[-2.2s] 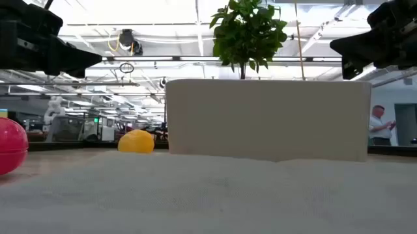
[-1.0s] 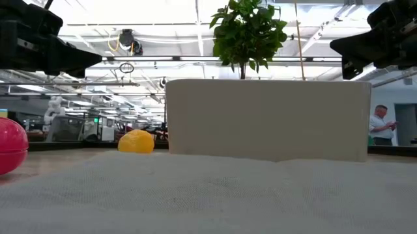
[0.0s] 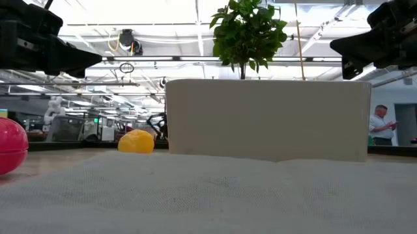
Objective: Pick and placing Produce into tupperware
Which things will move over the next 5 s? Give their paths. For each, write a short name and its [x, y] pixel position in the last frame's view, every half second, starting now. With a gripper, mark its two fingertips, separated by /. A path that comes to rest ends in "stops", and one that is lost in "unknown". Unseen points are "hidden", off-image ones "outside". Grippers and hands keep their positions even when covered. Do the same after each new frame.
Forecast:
robot's left gripper: [100, 59]/[99, 58] [100, 59]/[99, 58] [100, 59]/[99, 58] [102, 44]/[101, 44] [101, 32]/[100, 31] [102, 35]/[102, 34] [103, 32]/[102, 31] [103, 32]/[102, 32] [103, 33]/[102, 32] [103, 33]/[102, 33] [103, 29]/[102, 28]
robot's right gripper: [331, 50]/[331, 50] [331, 50]/[331, 50] [331, 49]/[331, 49] [331, 49]/[331, 49] [331, 47]/[331, 47] [328, 45]/[328, 45] [310, 56]/[310, 56] [279, 58]/[279, 58] [271, 53]/[271, 53] [254, 63]/[254, 63] [246, 56]/[246, 56]

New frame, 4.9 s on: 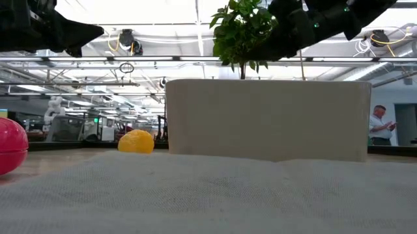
robot's left gripper: [103, 30]/[102, 29] [103, 34]/[102, 33] [104, 39]/[103, 38] [104, 45]/[103, 44] [103, 47]/[103, 46] stops
robot's right gripper: [246, 56]/[246, 56] [246, 60]/[246, 60] [233, 86]/[232, 86] [234, 93]/[227, 93] [236, 98]/[229, 98] [237, 119]/[230, 117] [237, 126]/[231, 122] [239, 148]/[231, 142] [237, 146]/[231, 141] [236, 146]/[231, 142] [235, 134]/[230, 130]

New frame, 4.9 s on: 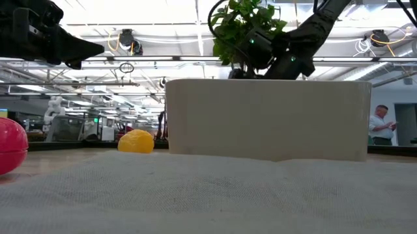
green bell pepper: hidden hidden [222, 84] [223, 69] [225, 72] [226, 75] [238, 91] hidden hidden hidden hidden
robot's right gripper: [235, 138]/[230, 135] [229, 114]/[224, 112] [219, 84]/[215, 84] [223, 68]/[215, 74] [221, 53]/[211, 61] [225, 71]/[211, 79] [242, 100]/[223, 105] [250, 126]/[229, 127] [258, 130]/[232, 129] [248, 141]/[224, 137] [248, 145]/[221, 138]

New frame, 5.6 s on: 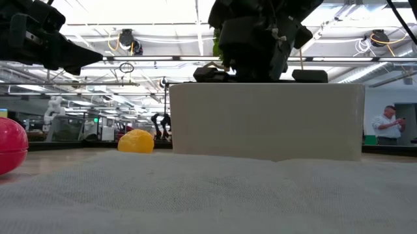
robot's right gripper: [241, 142]/[214, 133] [240, 142]/[211, 132] [238, 138]/[210, 129] [231, 104]/[210, 96] [216, 78]/[216, 78] [216, 70]/[216, 70] outside outside [298, 11]/[298, 11] [301, 45]/[301, 45] [303, 52]/[303, 52]

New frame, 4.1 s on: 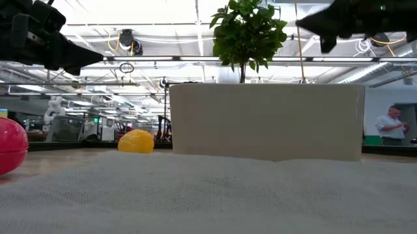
robot's left gripper: [102, 58]/[101, 58] [102, 62]/[101, 61] [102, 62]/[101, 62] [102, 63]/[101, 62] [102, 63]/[101, 62] [121, 44]/[121, 44] [146, 33]/[145, 32] [176, 36]/[175, 35] [174, 47]/[172, 46] [165, 69]/[164, 68] [154, 72]/[152, 71]
robot's right gripper: [298, 21]/[298, 21] [302, 49]/[302, 49] [304, 53]/[304, 53] stops

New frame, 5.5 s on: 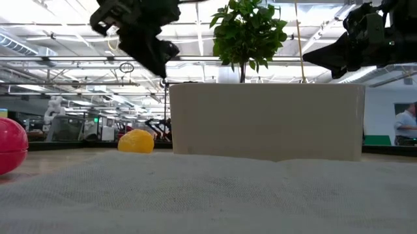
yellow lemon: [136, 142] [136, 142] [136, 142] [136, 142] [136, 142] [136, 142] [136, 142] [136, 142] [136, 143] [137, 125] [148, 94]
robot's left gripper: [167, 77]/[160, 74] [169, 89]/[136, 82] [159, 125]/[121, 122] [159, 139]/[120, 143] [161, 139]/[122, 143] [157, 144]/[118, 148] [156, 149]/[118, 155] [155, 149]/[124, 154] [150, 149]/[127, 153] [152, 131]/[129, 134] [162, 99]/[143, 97]

